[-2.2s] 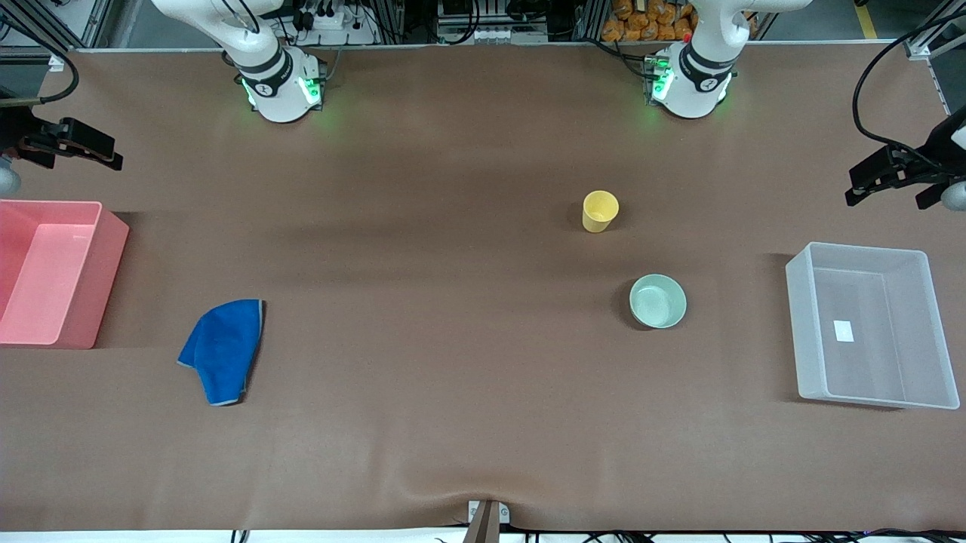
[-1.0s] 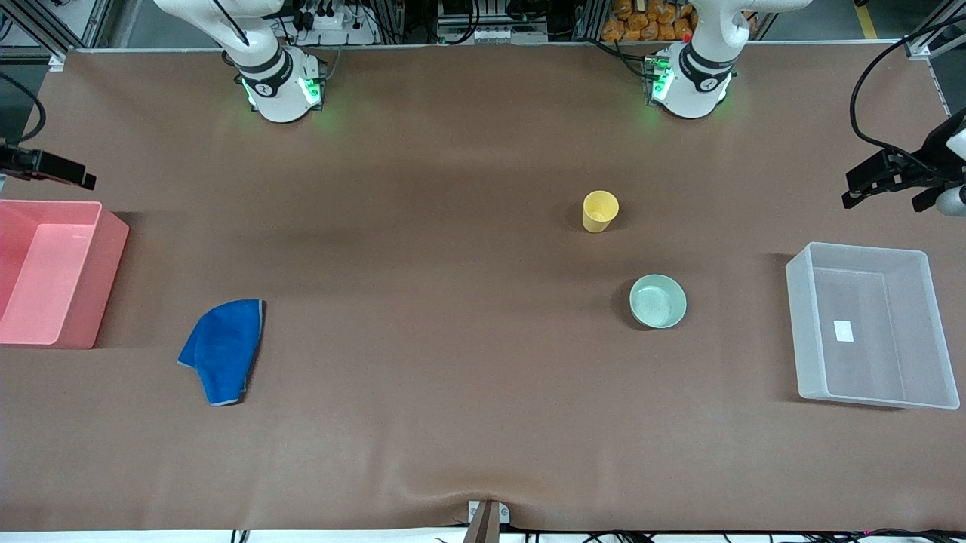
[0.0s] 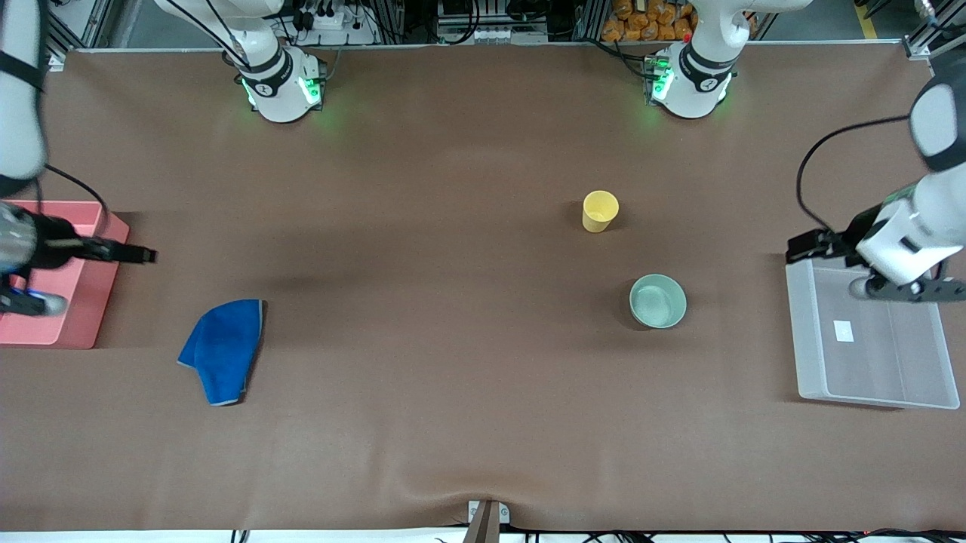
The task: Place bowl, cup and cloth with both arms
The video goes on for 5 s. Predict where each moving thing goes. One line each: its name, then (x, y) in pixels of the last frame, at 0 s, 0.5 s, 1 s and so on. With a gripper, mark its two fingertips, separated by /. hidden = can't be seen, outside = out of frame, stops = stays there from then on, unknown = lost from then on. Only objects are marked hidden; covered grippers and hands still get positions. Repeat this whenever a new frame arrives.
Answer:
blue cloth: (225, 348) (225, 348) (225, 348) (225, 348) (225, 348) (200, 334) (166, 315) (129, 298) (63, 290) (4, 283) (12, 278)
pale green bowl: (658, 300) (658, 300) (658, 300) (658, 300) (658, 300) (661, 305) (664, 311) (680, 314) (776, 296) (867, 280) (870, 297)
robot's left gripper: (790, 259)/(843, 261) (747, 293)/(794, 292) (709, 289)/(752, 287) (691, 288)/(732, 284) (669, 306)/(709, 301) (673, 307)/(696, 304) (680, 305)/(682, 305) (698, 310)/(700, 310) (788, 297)/(789, 297) (899, 273)/(900, 273) (897, 295)/(898, 295)
robot's right gripper: (115, 248)/(160, 255) (154, 305)/(196, 313) (172, 336)/(213, 342) (193, 340)/(228, 344) (213, 340)/(218, 340) (209, 352)/(210, 352) (164, 320)/(165, 320) (112, 278)/(113, 278) (2, 255)/(3, 255) outside outside

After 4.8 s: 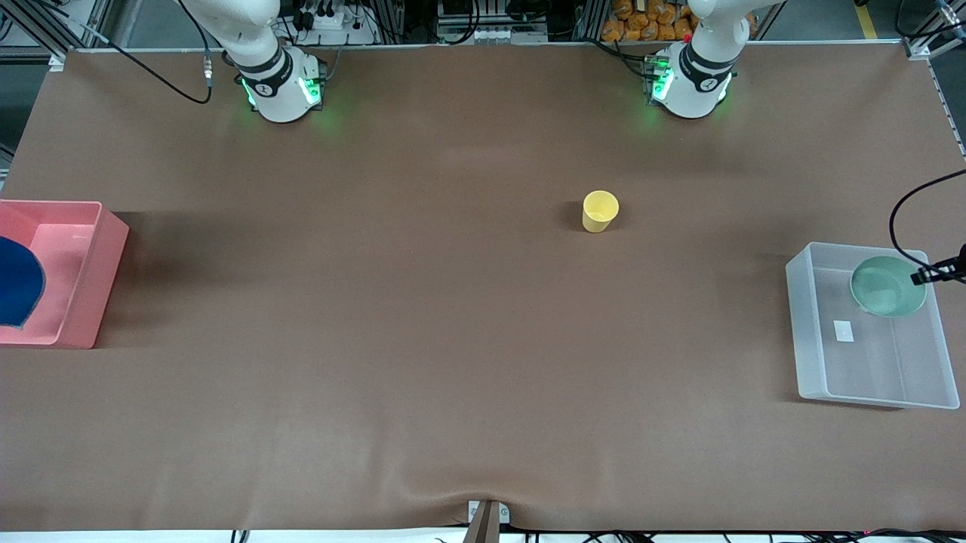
blue cloth: (9, 282) (15, 275) (22, 266) (28, 268) (35, 273) (43, 278) (51, 284) (52, 290) stops
pale green bowl: (887, 287) (852, 307) (844, 305) stops
robot's left gripper: (914, 280)/(916, 280) (877, 301)/(878, 301) (866, 300)/(867, 300) (857, 301)/(873, 300) (886, 312)/(932, 310) (861, 300)/(910, 299) (767, 268)/(816, 267) (689, 237)/(736, 237) (645, 209)/(688, 210) (615, 201)/(657, 201) (612, 206)/(645, 204)
robot's right gripper: outside outside (5, 253)/(6, 253) (9, 256)/(10, 256) (33, 266)/(34, 266) (45, 272)/(46, 272) (56, 277)/(57, 277) (55, 281)/(56, 281) (14, 285)/(32, 281) outside/(40, 264) (53, 260)/(108, 252)

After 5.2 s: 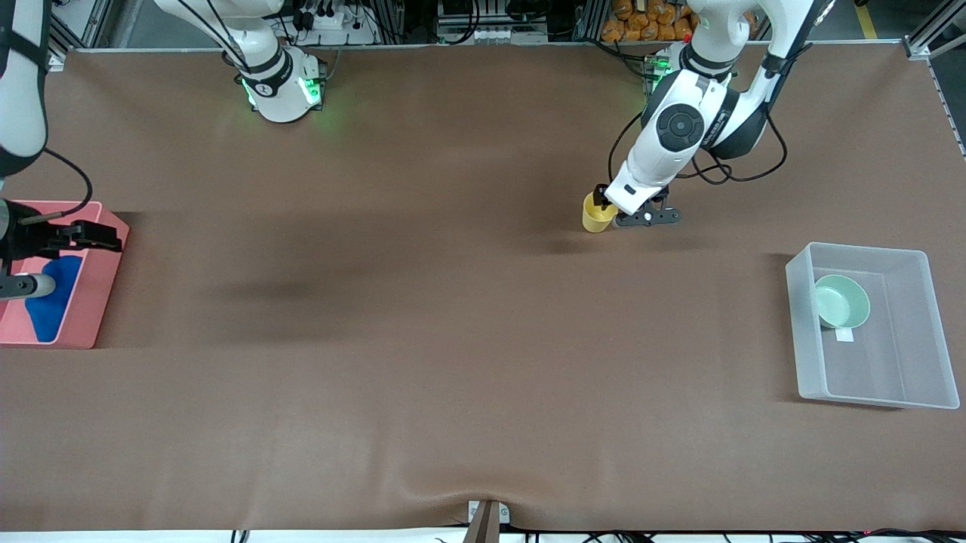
yellow cup: (599, 211) (598, 211) (616, 237) (752, 284) (857, 314) (876, 337) (856, 357) (850, 362) stops
robot's left gripper: (604, 206)/(637, 204) (611, 208)/(616, 207) (628, 230)/(629, 229) (781, 278)/(782, 277) (900, 317)/(901, 316) (901, 335)/(902, 335) (879, 352)/(880, 352) (863, 360)/(873, 360) (853, 360)/(894, 359) (863, 365)/(908, 363) (874, 360)/(926, 359)
robot's right gripper: (68, 250)/(125, 243) (60, 235)/(117, 236) (52, 209)/(108, 215) (63, 187)/(120, 193) (53, 181)/(111, 187) (39, 182)/(99, 185) stops

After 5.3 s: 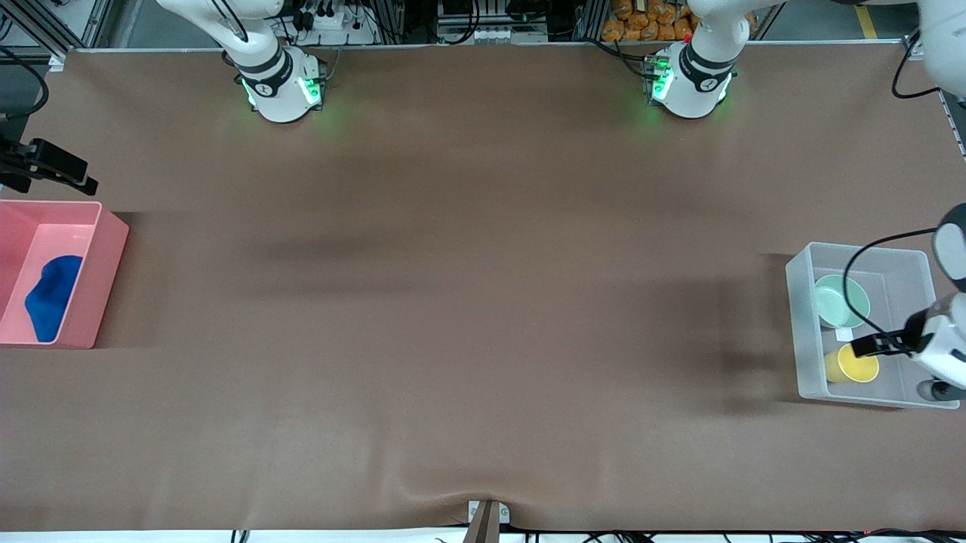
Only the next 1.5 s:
robot's left gripper: (856, 352)/(911, 345) (826, 323)/(880, 314) (832, 248)/(892, 240) (819, 198)/(880, 195)

